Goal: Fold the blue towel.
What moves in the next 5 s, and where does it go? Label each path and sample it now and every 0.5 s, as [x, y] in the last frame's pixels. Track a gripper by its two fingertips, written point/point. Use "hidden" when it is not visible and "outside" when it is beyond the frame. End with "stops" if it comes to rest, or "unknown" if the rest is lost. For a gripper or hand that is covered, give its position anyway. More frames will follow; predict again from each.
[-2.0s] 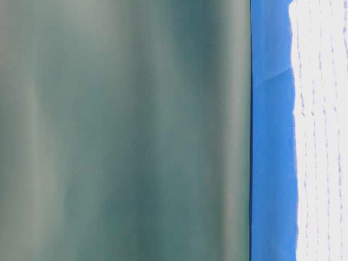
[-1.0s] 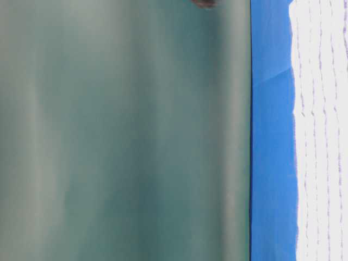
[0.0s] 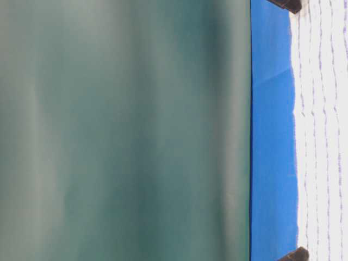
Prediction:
white towel with blue stripes: [323, 128] [321, 129] [314, 130] [308, 132] [328, 141] [335, 137] [340, 115] [344, 103] stops
left gripper: [307, 251]/[303, 248] [303, 245]/[300, 243] [278, 250]/[274, 247] [274, 250]/[270, 247] outside outside outside outside outside outside outside
right gripper: [300, 10]/[296, 13] [295, 10]/[291, 13] [270, 13]/[266, 16] [269, 1]/[266, 3] outside outside outside outside outside outside outside

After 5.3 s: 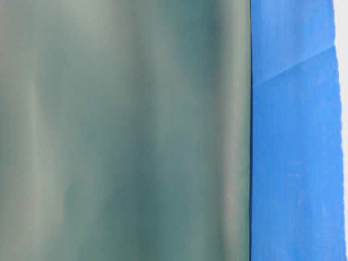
white towel with blue stripes: [344, 103] [323, 124] [303, 132] [291, 138] [288, 126] [288, 101] [292, 88] [298, 77] [303, 77] [310, 115] [311, 126]
left gripper: outside outside outside [245, 235]/[239, 229] [249, 183]/[243, 177] [255, 98]/[249, 92] [270, 72]/[263, 67] [287, 59]/[280, 54] [301, 61]/[294, 56] [304, 109]/[295, 103] [279, 132]/[270, 126]
right gripper: outside outside outside [208, 39]/[204, 42] [200, 63]/[197, 66] [188, 103]/[185, 105] [193, 107]/[191, 110] [203, 105]/[201, 107] [215, 109]/[212, 111] [229, 133]/[225, 136] [233, 135]/[229, 138]

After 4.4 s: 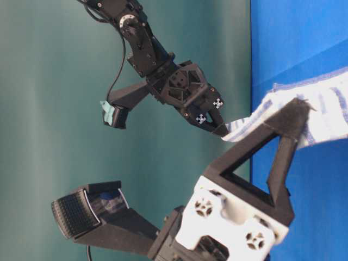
white towel with blue stripes: [310, 113] [311, 124] [312, 134] [312, 134] [312, 134] [312, 134] [312, 134] [312, 134] [310, 134] [304, 132] [298, 132]
left gripper: [308, 105]/[300, 99] [283, 128]/[274, 122] [257, 151]/[248, 146] [206, 185]/[196, 180] [210, 198]/[202, 195] [212, 197]/[204, 193] [238, 181]/[232, 178] [264, 166]/[259, 163] [278, 157]/[274, 155] [269, 159]/[266, 156] [261, 163]/[256, 160]
right gripper: [228, 133]/[225, 136] [232, 134]/[228, 137] [236, 134]/[232, 137] [223, 93]/[219, 97] [236, 69]/[232, 73] [235, 71]/[229, 75] [252, 81]/[247, 85] [269, 91]/[265, 94] [278, 96]/[275, 99] [269, 94]/[266, 97] [263, 89]/[259, 93]

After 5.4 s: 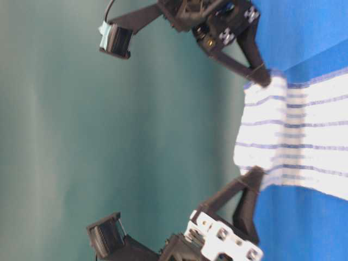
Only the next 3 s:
white towel with blue stripes: [297, 132] [312, 129] [324, 123] [333, 132] stops
left gripper: [263, 171]/[258, 167] [314, 183]/[306, 178] [347, 191]/[340, 186] [347, 200]/[347, 195] outside outside outside
right gripper: [270, 82]/[265, 86] [308, 71]/[302, 77] [322, 65]/[315, 72] [347, 61]/[347, 67] outside outside outside

